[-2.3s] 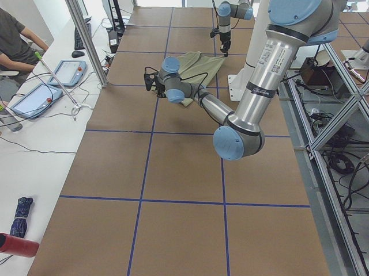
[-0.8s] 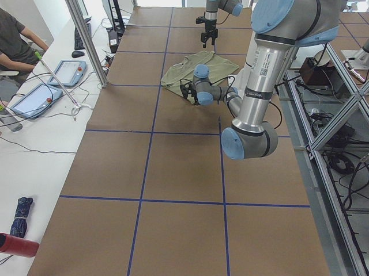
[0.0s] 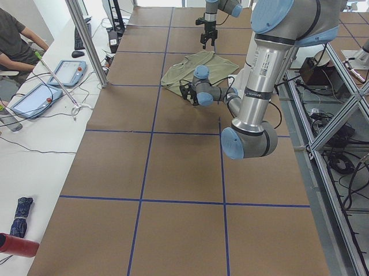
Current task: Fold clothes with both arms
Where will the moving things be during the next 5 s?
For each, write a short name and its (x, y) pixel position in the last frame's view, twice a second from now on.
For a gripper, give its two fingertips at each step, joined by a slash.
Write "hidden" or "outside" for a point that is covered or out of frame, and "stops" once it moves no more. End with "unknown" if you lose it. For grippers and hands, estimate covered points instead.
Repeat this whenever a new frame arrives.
olive green shirt: (199, 75) (193, 78) (186, 81) (178, 83) (169, 86) stops
robot's left gripper: (192, 105)/(190, 100) (178, 103)/(178, 102) (147, 101)/(147, 101) (126, 96)/(126, 96) (129, 92)/(128, 87) (142, 96)/(142, 89) (145, 100)/(144, 93) (145, 102)/(145, 96) stops
robot's right gripper: (205, 50)/(212, 47) (204, 52)/(211, 49) (202, 51)/(210, 48) (200, 50)/(208, 48) (196, 55)/(204, 52) (198, 65)/(203, 61) (202, 72)/(200, 65) (204, 77)/(200, 70) (204, 78)/(201, 72) (203, 77)/(202, 76) (199, 73)/(199, 73)

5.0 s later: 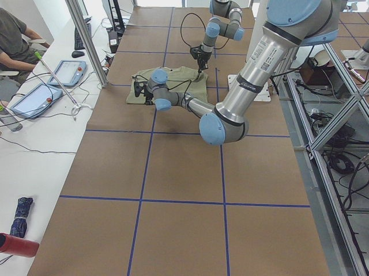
robot's left gripper: (146, 103)/(145, 96) (147, 102)/(146, 96) (147, 101)/(146, 94) (148, 101)/(146, 94) (148, 98)/(147, 91) (153, 92)/(152, 85) (155, 92)/(154, 85) (156, 93)/(155, 86) (156, 92)/(155, 85) (157, 91)/(156, 84) (159, 93)/(158, 85)
robot's right gripper: (200, 73)/(200, 73) (200, 70)/(200, 69) (203, 68)/(203, 68) (204, 67)/(204, 67) (201, 68)/(199, 62) (184, 70)/(182, 61) (172, 76)/(170, 67) (167, 76)/(165, 66) (161, 66)/(158, 57) (158, 65)/(156, 57) (151, 73)/(149, 63)

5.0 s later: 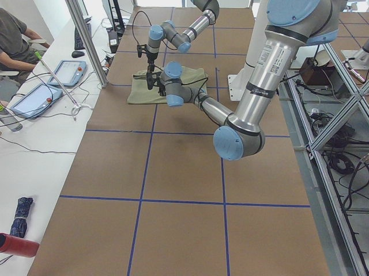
robot's right gripper: (151, 72)/(149, 63) (151, 78)/(149, 68) (146, 69)/(144, 59) (146, 63)/(144, 54) (171, 65)/(173, 59) (189, 70)/(195, 65) (197, 72)/(203, 68) (198, 73)/(204, 70) (200, 74)/(204, 71) (201, 73)/(202, 72) (202, 71)/(202, 71)

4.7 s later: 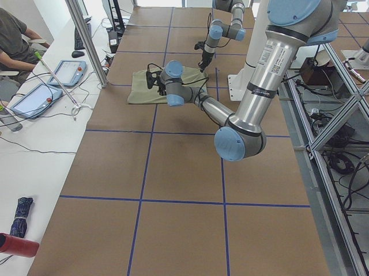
olive green shirt: (168, 86) (168, 86) (168, 86) (168, 86) (168, 86) (168, 86) (168, 86) (168, 86) (168, 86) (172, 85) (176, 83)
robot's left gripper: (159, 92)/(158, 84) (159, 91)/(158, 83) (181, 90)/(178, 82) (200, 98)/(196, 91) (208, 100)/(204, 94) (209, 101)/(205, 94) (208, 102)/(204, 95) (207, 102)/(204, 96) (205, 97)/(205, 97) (210, 88)/(210, 88) (217, 73)/(217, 72)
robot's right gripper: (201, 72)/(202, 72) (202, 71)/(203, 70) (203, 70)/(203, 70) (203, 71)/(203, 70) (203, 71)/(203, 70) (203, 71)/(203, 70) (203, 71)/(203, 70) (203, 71)/(203, 70) (203, 70)/(203, 70) (206, 67)/(207, 67) (208, 56)/(209, 56)

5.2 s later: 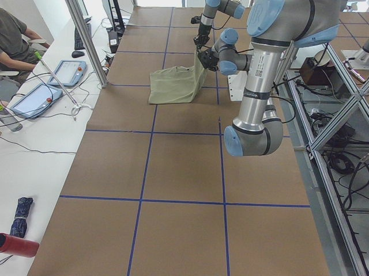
olive green shirt: (178, 82) (175, 84) (172, 86) (168, 86) stops
robot's left gripper: (206, 69)/(206, 68) (187, 72)/(187, 72) (167, 81)/(167, 80) (152, 90)/(152, 90) (140, 101)/(138, 94) (136, 100)/(135, 90) (140, 105)/(141, 94) (144, 107)/(145, 96) stops
robot's right gripper: (199, 52)/(200, 52) (180, 55)/(181, 54) (168, 62)/(169, 62) (161, 67)/(162, 67) (148, 68)/(152, 65) (143, 55)/(149, 50) (146, 43)/(152, 40) (159, 56)/(160, 56) (165, 73)/(165, 73) (156, 76)/(156, 76) (145, 64)/(145, 64)

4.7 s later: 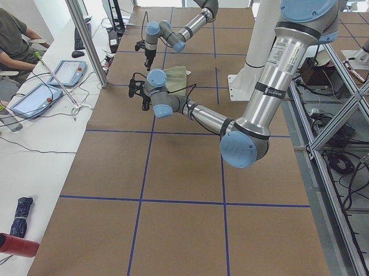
robot's left gripper: (143, 108)/(145, 96) (143, 109)/(144, 98) (138, 125)/(142, 114) (134, 150)/(141, 139) (127, 173)/(138, 156) (133, 182)/(142, 164) (142, 180)/(149, 161) (148, 179)/(155, 160) (152, 178)/(159, 160) (155, 179)/(161, 160) (161, 180)/(166, 161)
robot's right gripper: (150, 72)/(150, 72) (146, 59)/(146, 59) (155, 39)/(155, 39) (168, 18)/(168, 18) (177, 9)/(177, 9) (181, 9)/(182, 5) (183, 9)/(184, 4) stops

